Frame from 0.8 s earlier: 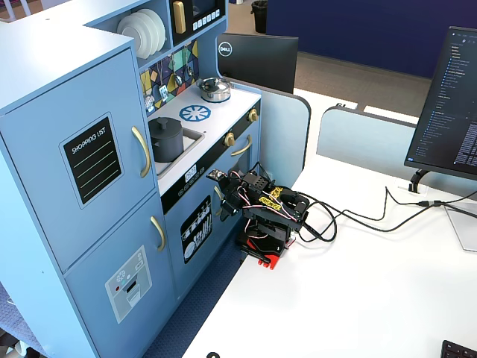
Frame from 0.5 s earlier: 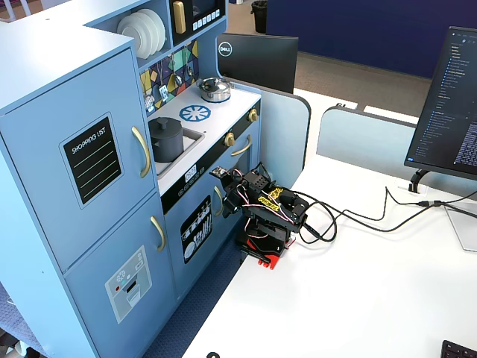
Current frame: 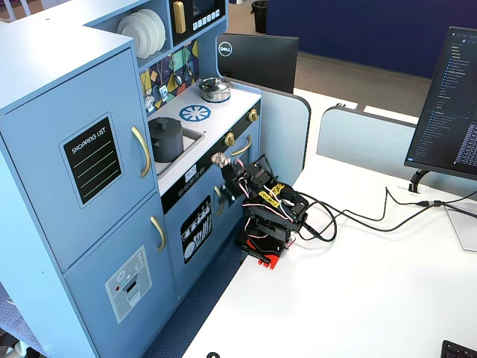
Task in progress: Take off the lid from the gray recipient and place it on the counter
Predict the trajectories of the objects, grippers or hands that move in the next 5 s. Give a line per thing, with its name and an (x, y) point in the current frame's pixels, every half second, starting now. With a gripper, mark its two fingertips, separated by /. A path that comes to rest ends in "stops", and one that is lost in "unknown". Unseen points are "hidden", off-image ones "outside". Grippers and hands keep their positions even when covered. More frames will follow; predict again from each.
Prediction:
gray pot lid: (165, 127) (165, 127) (165, 127) (165, 127) (164, 125) (162, 122) (171, 110) (208, 103) (208, 114) (208, 118) (207, 122)
black robot gripper: (219, 204)/(221, 200) (184, 135)/(195, 128) (173, 133)/(180, 125) (162, 130)/(164, 121) (157, 126)/(158, 118) (156, 121)/(157, 115) (163, 109)/(165, 104) (202, 99)/(206, 97) (202, 111)/(206, 109) (202, 116)/(206, 113) (200, 121)/(206, 117)

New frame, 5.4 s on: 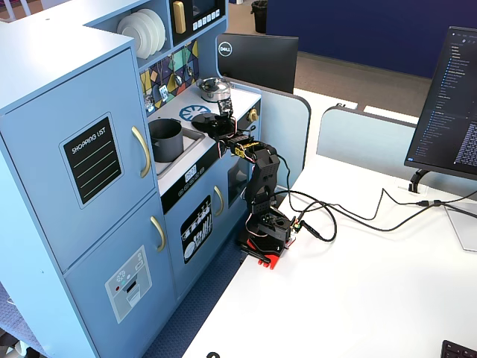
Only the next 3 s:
black robot gripper: (193, 123)/(205, 116) (192, 107)/(197, 107) (209, 184)/(212, 181) (210, 212)/(212, 209) (218, 217)/(220, 214) (222, 219)/(224, 216) (222, 219)/(224, 216)

